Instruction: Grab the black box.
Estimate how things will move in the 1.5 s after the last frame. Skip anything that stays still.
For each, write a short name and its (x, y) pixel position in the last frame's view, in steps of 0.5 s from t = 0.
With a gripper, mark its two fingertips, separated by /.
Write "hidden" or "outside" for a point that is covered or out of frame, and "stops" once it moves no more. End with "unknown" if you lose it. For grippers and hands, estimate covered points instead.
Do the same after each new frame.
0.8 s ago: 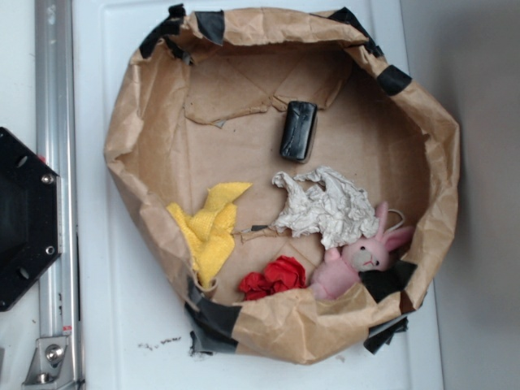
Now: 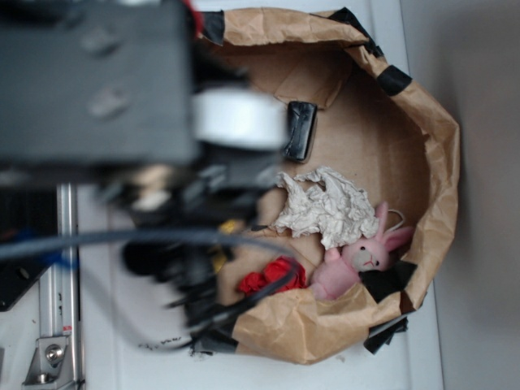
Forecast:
black box: (298, 132) (298, 132) (298, 132) (309, 135)
black robot gripper: (175, 223)/(236, 232) (218, 186)/(274, 202) (261, 148)/(311, 172) (285, 137)/(325, 159)

